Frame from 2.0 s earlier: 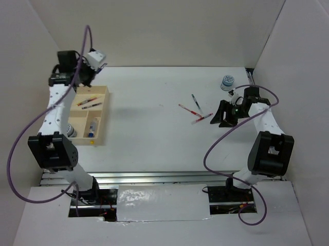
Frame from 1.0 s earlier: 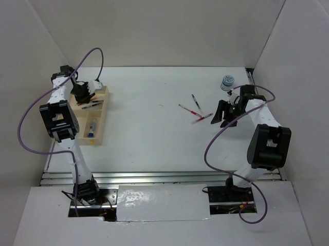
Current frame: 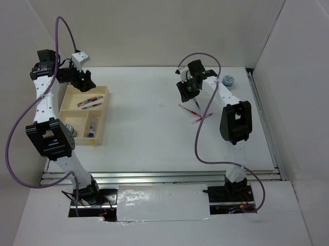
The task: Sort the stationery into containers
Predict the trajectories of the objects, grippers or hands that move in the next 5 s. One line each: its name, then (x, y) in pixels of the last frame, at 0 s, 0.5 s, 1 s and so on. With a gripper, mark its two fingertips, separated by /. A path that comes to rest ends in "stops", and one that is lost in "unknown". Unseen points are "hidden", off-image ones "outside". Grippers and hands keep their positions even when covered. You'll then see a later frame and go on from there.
orange-red pen: (190, 111) (190, 111) (190, 111) (189, 112) (163, 108) (148, 127) (147, 135) (146, 138) (113, 115) (92, 102) (90, 102)
left gripper: (85, 92)/(96, 86) (96, 106)/(107, 102) (101, 107)/(111, 103) (101, 107)/(111, 103) (94, 110)/(106, 98) (131, 137)/(137, 124) (141, 139)/(146, 129) (143, 139)/(146, 134) (111, 116)/(112, 113) (89, 103)/(90, 100) (87, 103)/(88, 100)
right gripper: (182, 102)/(191, 98) (186, 108)/(195, 103) (188, 112)/(194, 109) (189, 114)/(192, 112) (164, 111)/(166, 110) (150, 130)/(152, 129) (149, 137)/(151, 136) (148, 140)/(150, 139) (172, 119)/(176, 120) (187, 113)/(193, 113) (198, 116)/(205, 115)

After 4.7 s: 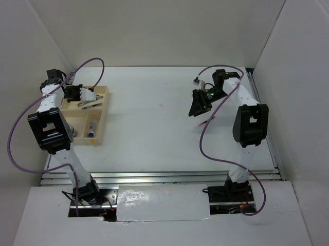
green pen: hidden (197, 104) (197, 104) (197, 104) (197, 104) (185, 109) (164, 119) (156, 125) (149, 126) (141, 122) hidden
left gripper: (87, 102)/(88, 99) (87, 103)/(88, 100) (78, 100)/(88, 92) (75, 101)/(86, 92) (76, 106)/(88, 97) (96, 115)/(106, 104) (132, 127)/(138, 113) (151, 133)/(154, 124) (146, 128)/(147, 125) (114, 111)/(115, 109) (86, 97)/(87, 94)
right gripper: (189, 116)/(195, 116) (203, 117)/(211, 114) (197, 107)/(205, 104) (195, 105)/(202, 102) (196, 106)/(200, 104) (187, 112)/(189, 111) (167, 123)/(168, 122) (159, 130)/(161, 129) (161, 126)/(165, 124) (182, 116)/(188, 117) (203, 115)/(211, 120)

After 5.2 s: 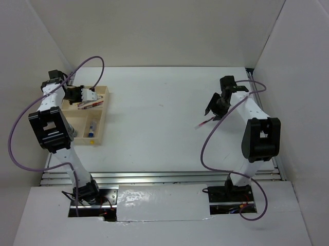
red pen with clear cap: (205, 122) (205, 122) (204, 121) (197, 119) (177, 121) (160, 134) (156, 140) (156, 139) hidden hidden hidden
left gripper: (87, 99)/(88, 97) (86, 98)/(89, 93) (83, 93)/(89, 87) (79, 89)/(88, 83) (96, 107)/(104, 98) (136, 134)/(141, 121) (148, 139)/(153, 131) (148, 136)/(149, 133) (109, 109)/(110, 106) (85, 94)/(86, 91) (85, 98)/(86, 96)
right gripper: (205, 115)/(213, 120) (200, 119)/(209, 123) (198, 122)/(205, 124) (195, 122)/(198, 122) (177, 124)/(179, 124) (160, 136)/(162, 136) (157, 141)/(159, 141) (158, 138)/(161, 138) (178, 119)/(181, 122) (188, 109)/(192, 113) (188, 110)/(192, 114)

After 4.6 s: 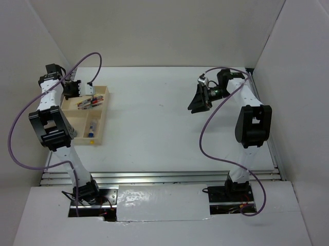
left gripper: (84, 94)/(85, 92) (85, 99)/(86, 96) (84, 102)/(86, 100) (85, 103)/(87, 101) (89, 103)/(91, 101) (88, 106)/(94, 99) (83, 95)/(95, 82) (91, 89)/(104, 76) (100, 101)/(114, 88) (106, 107)/(119, 96) (107, 110)/(121, 99)
right gripper: (188, 109)/(192, 113) (188, 111)/(192, 115) (188, 111)/(192, 115) (188, 112)/(192, 116) (188, 112)/(192, 116) (188, 112)/(192, 116) (209, 92)/(219, 95) (225, 79)/(238, 81) (224, 76)/(236, 80) (219, 82)/(231, 84) (219, 84)/(230, 84)

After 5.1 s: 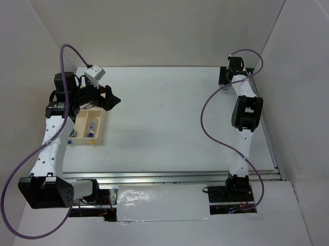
blue jar with patterned lid: (225, 82) (222, 82) (182, 100) (148, 135) (144, 141) (144, 141) (144, 141) (144, 141) (144, 141) (144, 142) (130, 135)
left gripper: (107, 111)/(121, 100) (107, 111)/(121, 101) (97, 114)/(110, 102) (87, 120)/(100, 111) (92, 132)/(106, 122) (112, 134)/(124, 129) (136, 135)/(146, 129) (143, 140)/(154, 132) (143, 143)/(154, 136) (142, 144)/(152, 140) (126, 136)/(136, 135)
right gripper: (220, 85)/(230, 84) (216, 84)/(227, 84) (177, 101)/(187, 100) (142, 135)/(153, 138) (136, 139)/(149, 148) (188, 100)/(197, 107) (196, 115)/(207, 119) stops

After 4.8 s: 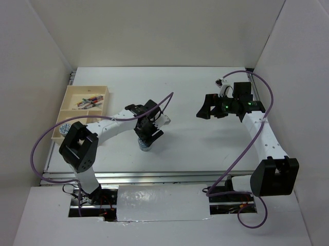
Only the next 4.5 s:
blue jar with patterned lid: (144, 142) (102, 122) (70, 112) (73, 112) (78, 113) (73, 115) (78, 116) (79, 117) (80, 119) hidden
left gripper: (141, 144)/(151, 141) (97, 121)/(108, 121) (64, 109)/(75, 111) (67, 110)/(78, 112) (72, 111)/(82, 113) (67, 112)/(78, 114) (72, 113)/(83, 115) (71, 111)/(84, 114) (69, 103)/(84, 107) (118, 105)/(127, 103)
right gripper: (196, 116)/(207, 119) (194, 118)/(205, 120) (192, 119)/(203, 121) (191, 120)/(202, 121) (191, 120)/(203, 121) (191, 121)/(203, 121) (191, 121)/(203, 121) (192, 120)/(203, 121) (194, 119)/(204, 120) (210, 107)/(218, 110)

